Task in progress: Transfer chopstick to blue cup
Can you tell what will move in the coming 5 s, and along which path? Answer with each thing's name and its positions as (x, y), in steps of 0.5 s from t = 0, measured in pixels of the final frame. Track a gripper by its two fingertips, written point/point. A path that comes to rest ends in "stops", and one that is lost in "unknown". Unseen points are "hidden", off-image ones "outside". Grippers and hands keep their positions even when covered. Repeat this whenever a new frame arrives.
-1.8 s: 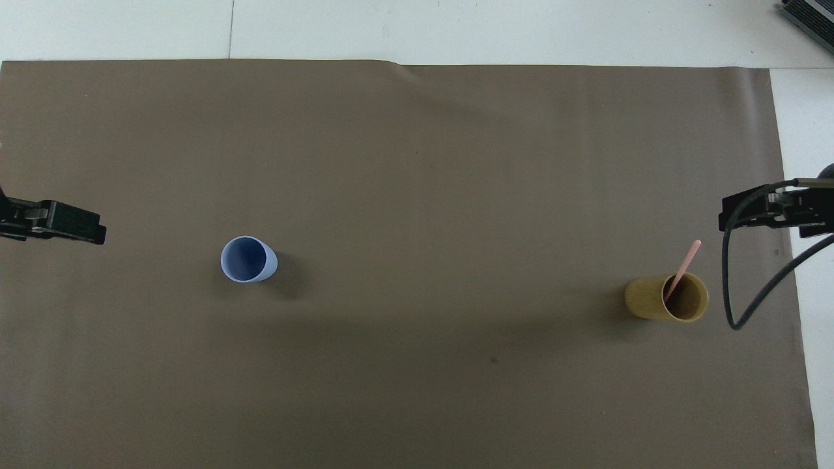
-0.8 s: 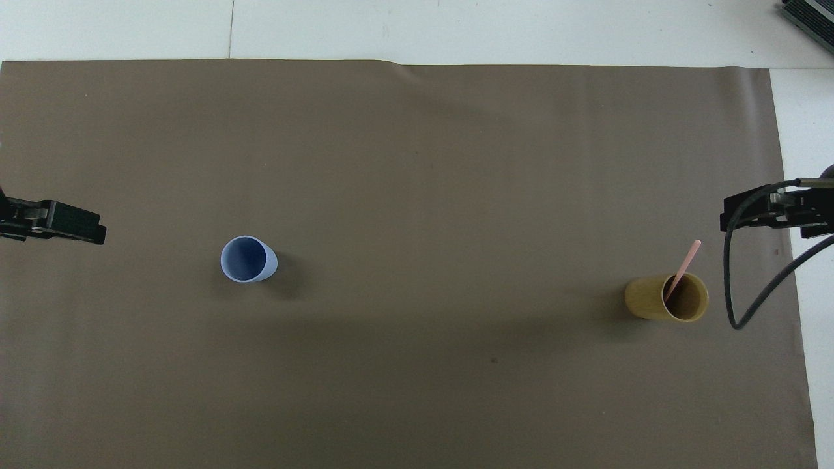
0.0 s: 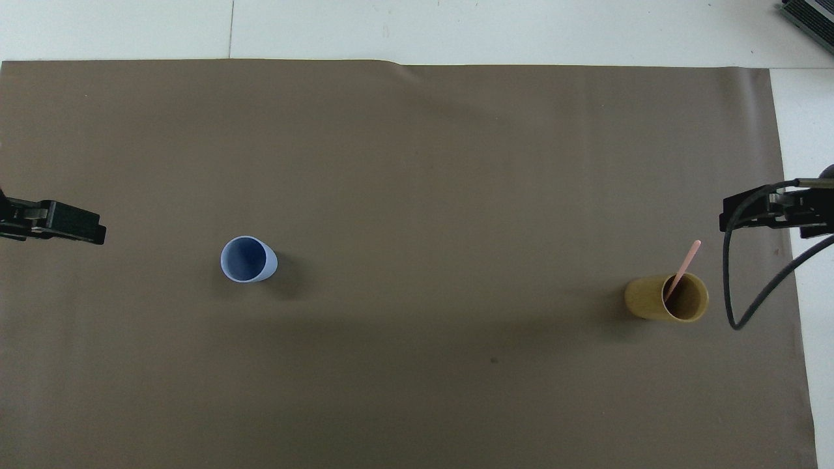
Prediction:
pink chopstick: (680, 274) (680, 274) (680, 274) (680, 274) (680, 274) (680, 274) (680, 274) (690, 269) (698, 266) (705, 265) (705, 261)
robot's left gripper: (95, 234)/(20, 231) (95, 234)/(20, 231) (95, 234)/(20, 231) (95, 234)/(20, 231) (95, 234)/(20, 231) (94, 234)/(20, 231) (108, 236)/(33, 231) (160, 226)/(99, 224) (232, 248)/(179, 251) (246, 266)/(200, 268) (230, 266)/(226, 266)
robot's right gripper: (803, 228)/(726, 222) (803, 228)/(726, 222) (803, 228)/(726, 222) (798, 203)/(725, 195) (750, 217)/(689, 210) (707, 231)/(670, 233) (692, 241)/(684, 243) (705, 232)/(700, 232) (750, 231)/(744, 232) (743, 227)/(736, 228) (744, 224)/(737, 224)

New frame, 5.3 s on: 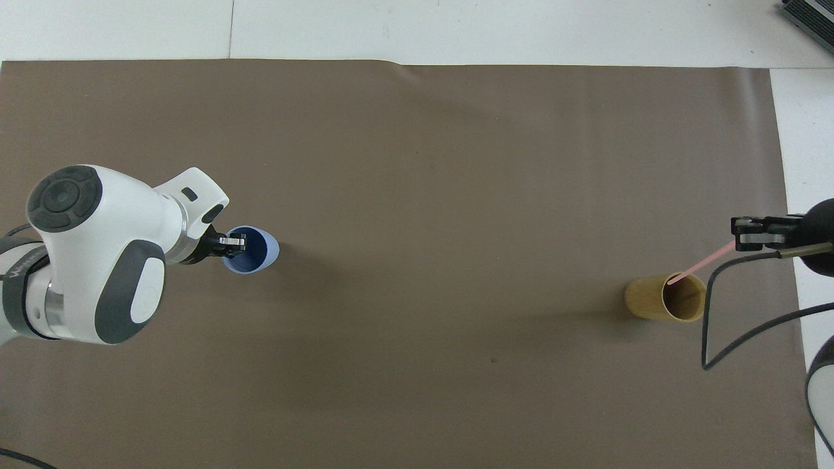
blue cup: (250, 249) (335, 251) (410, 264) (416, 270) (417, 272) stops
pink chopstick: (705, 261) (706, 259) (663, 258) (590, 274) (563, 289) (542, 289) hidden hidden hidden hidden (422, 253)
robot's left gripper: (228, 248)/(226, 248) (315, 248)/(312, 248) (389, 260)/(386, 260) (396, 269)/(394, 268) (400, 273)/(391, 272) (386, 243)/(335, 243) (298, 219)/(239, 222) (190, 213)/(131, 207) (130, 218)/(59, 209) (110, 221)/(34, 211) (98, 220)/(22, 212)
robot's right gripper: (744, 224)/(737, 224) (746, 223)/(739, 224) (702, 220)/(695, 221) (624, 238)/(617, 238) (597, 256)/(591, 256) (588, 252)/(581, 252) (480, 256)/(474, 256) (444, 245)/(438, 245) (436, 256)/(430, 256) (446, 255)/(419, 257) (518, 230)/(460, 226)

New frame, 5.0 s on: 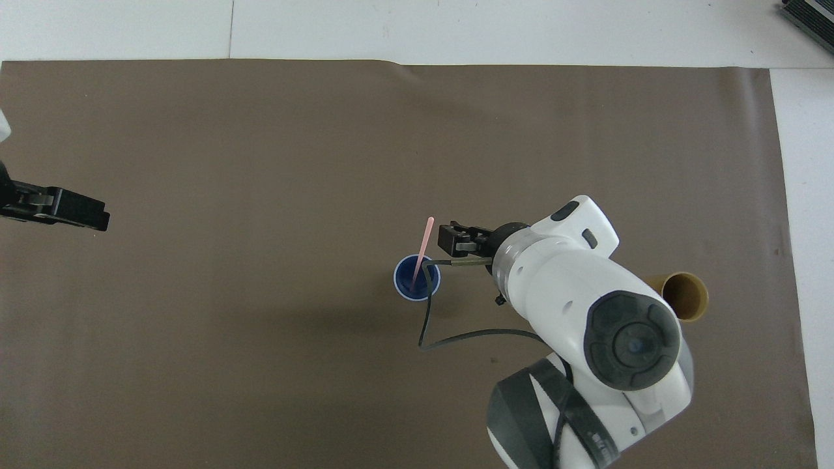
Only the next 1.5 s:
robot's left gripper: (98, 220)/(22, 212) (89, 226)/(12, 218) (64, 223)/outside (69, 224)/outside
robot's right gripper: (513, 231)/(455, 227) (652, 216)/(588, 206) (749, 223)/(675, 213) (758, 217)/(684, 207)

